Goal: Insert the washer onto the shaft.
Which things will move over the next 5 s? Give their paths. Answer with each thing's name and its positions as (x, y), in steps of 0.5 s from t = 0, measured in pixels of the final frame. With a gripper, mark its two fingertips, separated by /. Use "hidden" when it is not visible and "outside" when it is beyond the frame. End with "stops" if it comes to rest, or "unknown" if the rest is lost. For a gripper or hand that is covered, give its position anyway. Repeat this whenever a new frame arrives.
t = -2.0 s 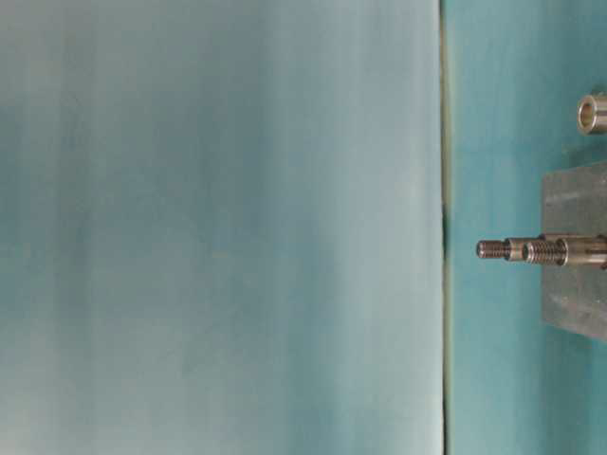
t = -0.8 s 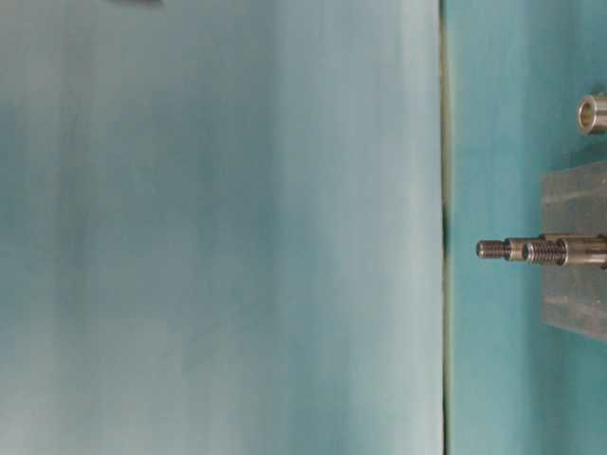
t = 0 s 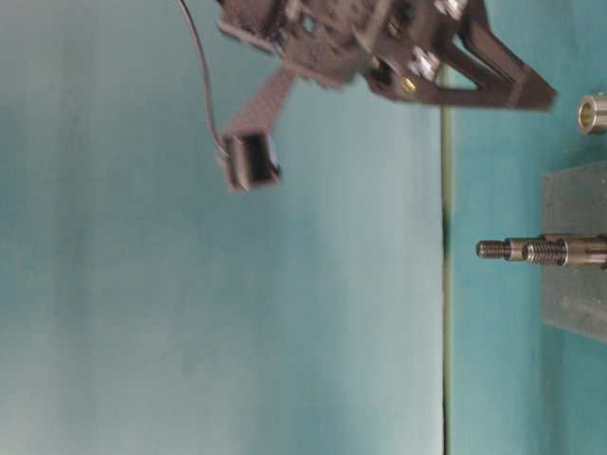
metal ring washer: (594, 114) (594, 114) (594, 114) (594, 114) (580, 122) (511, 174) (468, 247) (475, 257) (477, 247) (488, 248) (516, 249)
robot's right gripper: (551, 110)/(509, 110) (593, 133)/(544, 131) (601, 121)/(559, 121) outside/(575, 125) outside/(584, 119) (509, 183)/(492, 179) (469, 261)/(453, 256) (481, 262)/(463, 258) (480, 253)/(462, 249) (477, 257)/(461, 251) (510, 255)/(477, 242)

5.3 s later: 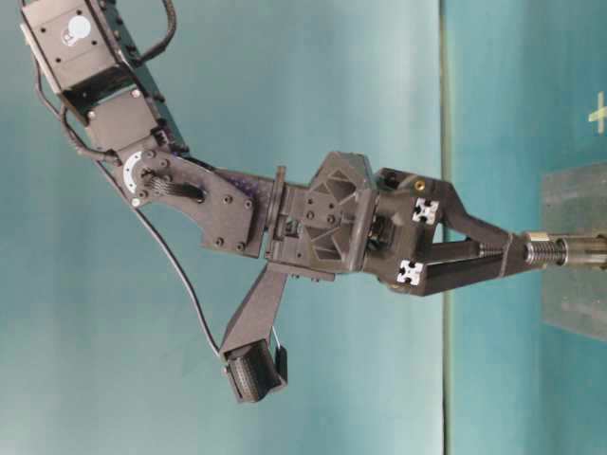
shiny metal ring washer: hidden hidden hidden hidden hidden hidden hidden (582, 121) (576, 150) (565, 197) (554, 244)
robot's right gripper: (536, 270)/(501, 255) (511, 265)/(482, 247) (524, 152)/(494, 149) outside/(585, 89) outside outside outside outside (482, 215)/(465, 214) (513, 254)/(492, 252) (550, 256)/(526, 255)

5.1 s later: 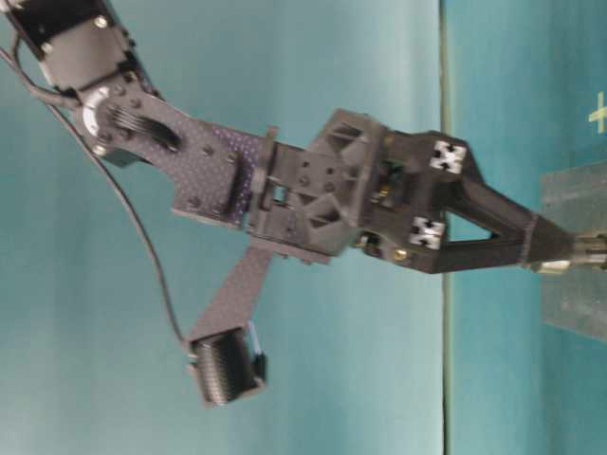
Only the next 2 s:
shiny metal ring washer: (552, 252) (579, 252) (595, 253) stops
robot's right gripper: (559, 256)/(535, 254) (602, 257)/(539, 253) outside/(558, 269) outside/(569, 250) outside/(565, 238)

